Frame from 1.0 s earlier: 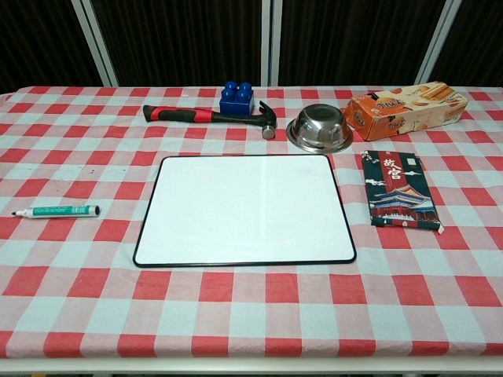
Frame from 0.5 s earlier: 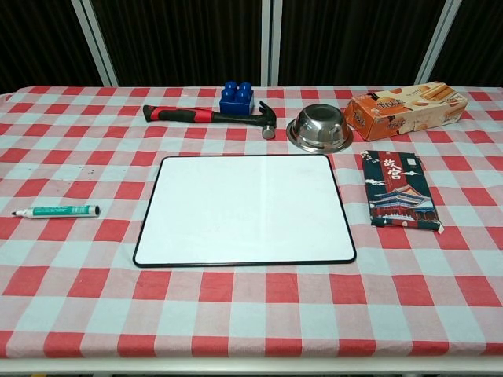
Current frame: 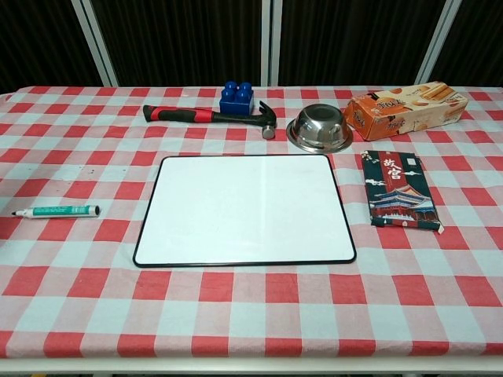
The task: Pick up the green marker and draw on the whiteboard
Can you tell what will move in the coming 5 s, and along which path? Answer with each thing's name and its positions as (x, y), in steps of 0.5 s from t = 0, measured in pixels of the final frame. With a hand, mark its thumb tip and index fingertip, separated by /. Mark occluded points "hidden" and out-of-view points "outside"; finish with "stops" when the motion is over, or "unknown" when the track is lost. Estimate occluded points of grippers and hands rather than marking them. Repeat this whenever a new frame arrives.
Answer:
green marker: (57, 212) (57, 212) (57, 212) (57, 212) (56, 213) (78, 196) (143, 142) (205, 160) (201, 179) (219, 185) (241, 170)
five-fingered robot hand: outside (60, 190)/(85, 152) (78, 215)/(98, 184) (74, 222)/(88, 200) (75, 221)/(84, 203) (96, 198)/(100, 185) (153, 138)/(151, 130) (215, 160)/(215, 151) (212, 179)/(213, 170) (231, 184)/(234, 172) (253, 170)/(255, 159)

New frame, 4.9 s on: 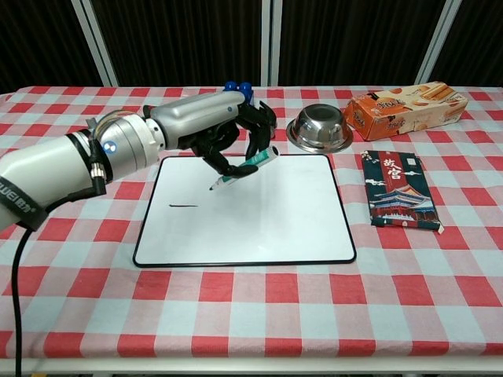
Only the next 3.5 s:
green marker: (244, 169) (219, 181) (211, 200) (219, 188) (229, 195) (215, 172) (125, 165) (101, 172)
five-fingered robot hand: (257, 168)/(259, 157) (230, 179)/(233, 168) (222, 198)/(224, 188) (231, 186)/(232, 176) (242, 193)/(244, 182) (229, 170)/(230, 159) (142, 169)/(148, 158) (93, 161)/(121, 119)

